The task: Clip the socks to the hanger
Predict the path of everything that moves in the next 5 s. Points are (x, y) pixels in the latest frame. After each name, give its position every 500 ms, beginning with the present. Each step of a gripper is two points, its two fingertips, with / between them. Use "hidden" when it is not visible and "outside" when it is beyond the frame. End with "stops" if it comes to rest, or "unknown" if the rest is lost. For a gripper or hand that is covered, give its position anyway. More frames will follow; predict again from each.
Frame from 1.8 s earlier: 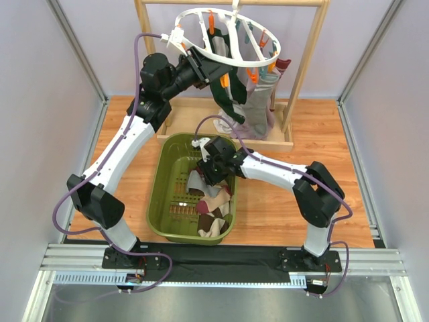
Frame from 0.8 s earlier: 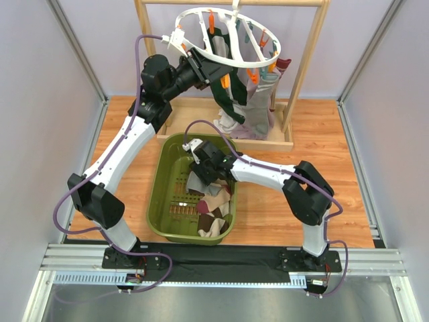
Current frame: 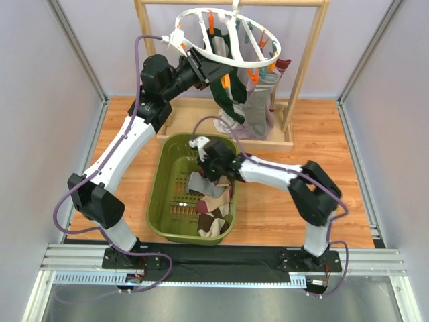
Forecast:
beige and maroon striped sock: (215, 190) (230, 157) (240, 129) (235, 124) (229, 123) (228, 145) (227, 166) (227, 172) (226, 177) (225, 181) (225, 182)
green plastic basket: (192, 188) (199, 188) (205, 188) stops
robot's left gripper: (228, 69)/(230, 67) (230, 69)/(232, 67) (232, 67)/(232, 65) (232, 66)/(232, 64) (232, 68)/(232, 66) (228, 70)/(230, 70) (228, 72)/(229, 72) (230, 73)/(232, 73) (233, 70)/(235, 70) (228, 78)/(236, 75) (214, 80)/(229, 78)
robot's right gripper: (206, 174)/(206, 174) (221, 139)/(221, 139) (234, 110)/(234, 110) (231, 95)/(231, 95) (227, 99)/(227, 99) (228, 108)/(228, 108) (221, 137)/(224, 136) (225, 93)/(230, 90) (225, 85)/(227, 84) (225, 86)/(225, 86) (228, 88)/(228, 88)

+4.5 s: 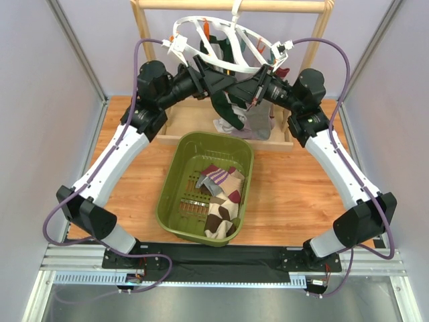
robot's left gripper: (224, 81)/(234, 78) (216, 78)/(232, 76) (216, 86)/(234, 83) (218, 85)/(234, 83) (219, 77)/(236, 74) (224, 77)/(239, 74) (224, 78)/(239, 75) (233, 76)/(234, 76) (235, 75)/(235, 75) (229, 74)/(229, 74) (226, 74)/(226, 74)
robot's right gripper: (225, 87)/(226, 87) (227, 89)/(228, 88) (234, 88)/(234, 88) (234, 88)/(234, 88) (233, 89)/(234, 88) (234, 89)/(234, 89) (233, 89)/(234, 89) (233, 89)/(234, 89) (237, 116)/(256, 107) (212, 175)/(218, 170) (202, 177)/(208, 172)

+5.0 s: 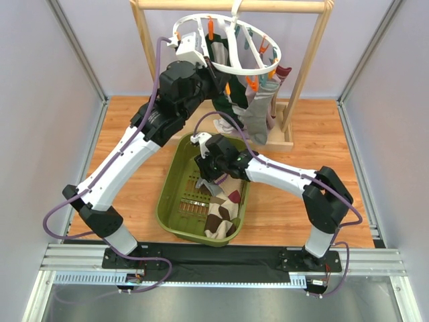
beige and maroon striped sock: (225, 182) (225, 182) (225, 182) (230, 174) (232, 147) (233, 132) (236, 126) (238, 126) (239, 124) stops
robot's right gripper: (202, 176)/(208, 172) (206, 177)/(212, 172) (210, 173)/(211, 173) (223, 153)/(223, 153) (234, 130)/(234, 130) (234, 109)/(234, 109) (233, 107)/(233, 107) (238, 105)/(238, 105) (238, 103)/(238, 103) (239, 100)/(239, 100) (240, 95)/(240, 95)

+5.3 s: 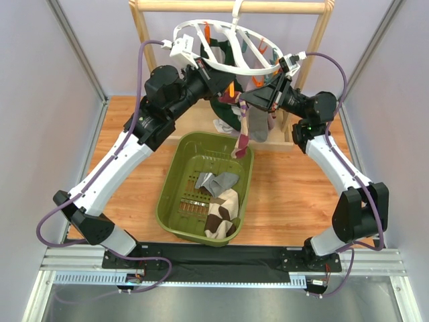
beige and maroon striped sock: (239, 121) (241, 121) (233, 121) (231, 120) (229, 116) (236, 110) (256, 103) (263, 100) (264, 99) (259, 107) (260, 104)
robot's left gripper: (234, 75)/(234, 75) (227, 80)/(240, 77) (206, 86)/(226, 82) (155, 100)/(179, 100) (162, 90)/(179, 89) (177, 85)/(191, 84) (208, 77)/(219, 77) (218, 62)/(228, 61) stops
robot's right gripper: (240, 94)/(240, 94) (240, 92)/(240, 92) (239, 94)/(237, 98) (214, 123)/(220, 118) (203, 101)/(206, 100) (261, 77)/(268, 78) (268, 78)/(282, 78) (261, 94)/(270, 92) (220, 87)/(228, 85) (215, 88)/(228, 81) (225, 84)/(241, 77)

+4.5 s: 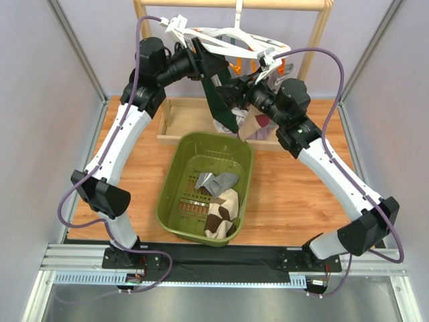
beige and maroon striped sock: (258, 107) (260, 104) (256, 106) (260, 104) (254, 103) (247, 103) (251, 103) (255, 103) (258, 104) (263, 101) (267, 96)
white round clip hanger: (235, 43) (235, 43) (235, 43) (237, 43) (236, 43) (233, 44) (235, 43) (236, 43) (238, 42) (240, 41) (244, 40)
robot's left gripper: (218, 63)/(228, 62) (218, 63)/(228, 62) (218, 63)/(228, 62) (218, 64)/(228, 63) (215, 74)/(226, 75) (212, 53)/(220, 54) (215, 54)/(223, 54) (215, 53)/(224, 53) (216, 58)/(225, 59) (229, 55)/(231, 60) (245, 59)/(247, 63)
robot's right gripper: (216, 87)/(228, 80) (225, 84)/(241, 76) (226, 78)/(239, 71) (231, 69)/(239, 64) (236, 70)/(237, 70) (228, 79)/(242, 69) (222, 78)/(235, 68) (226, 67)/(233, 62) (228, 68)/(232, 65) (240, 67)/(242, 65) (244, 71)/(245, 71)

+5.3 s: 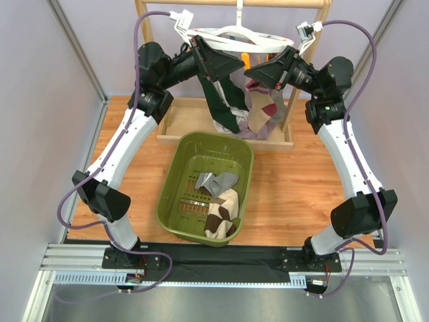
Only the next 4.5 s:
robot's left gripper: (238, 59)/(244, 61) (244, 55)/(248, 55) (249, 56)/(254, 55) (247, 57)/(253, 56) (247, 58)/(253, 57) (247, 58)/(253, 58) (248, 60)/(253, 59) (239, 71)/(246, 71) (239, 68)/(244, 71) (245, 63)/(249, 64)
robot's right gripper: (245, 71)/(246, 70) (246, 69)/(246, 68) (247, 72)/(248, 72) (236, 86)/(245, 81) (235, 88)/(251, 81) (235, 78)/(251, 70) (240, 70)/(247, 67) (246, 70)/(249, 68) (245, 74)/(247, 73) (246, 77)/(247, 76)

